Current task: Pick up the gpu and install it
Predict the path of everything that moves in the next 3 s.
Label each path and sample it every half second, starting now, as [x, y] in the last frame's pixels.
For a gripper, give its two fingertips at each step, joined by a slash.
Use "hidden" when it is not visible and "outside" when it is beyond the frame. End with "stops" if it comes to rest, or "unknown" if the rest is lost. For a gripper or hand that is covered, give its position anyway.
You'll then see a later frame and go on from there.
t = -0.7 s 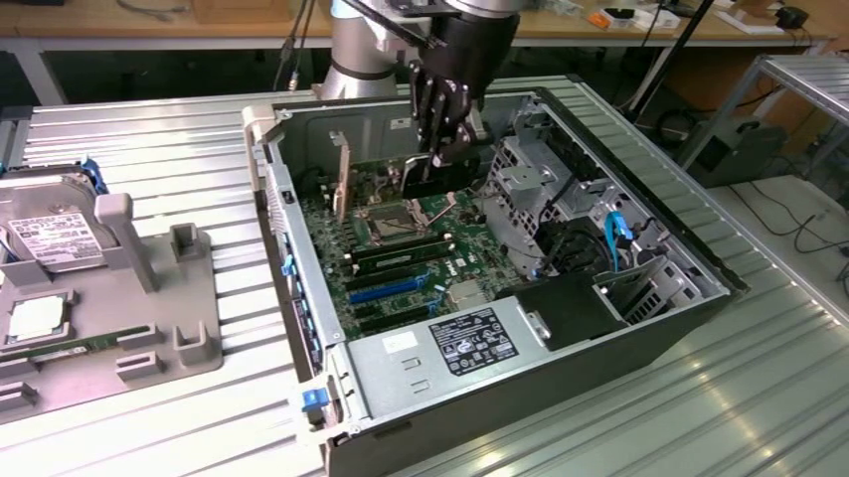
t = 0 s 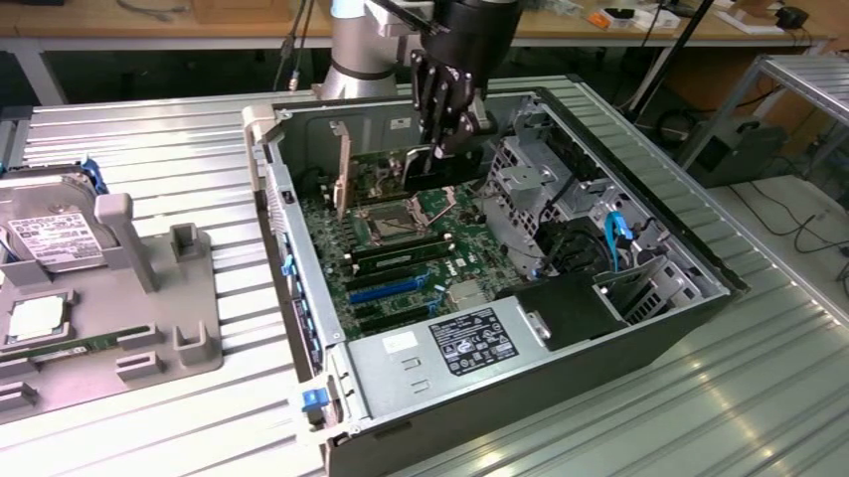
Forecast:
graphics card with metal bracket: [407, 174] [407, 174] [403, 204] [399, 231] [399, 250] [389, 262] [382, 269]
black robot gripper: [439, 158]/[435, 151] [439, 158]/[435, 151] [432, 190]/[429, 183] [426, 219]/[423, 212] [426, 240]/[423, 233] [413, 252]/[410, 246] [405, 260]/[402, 253]

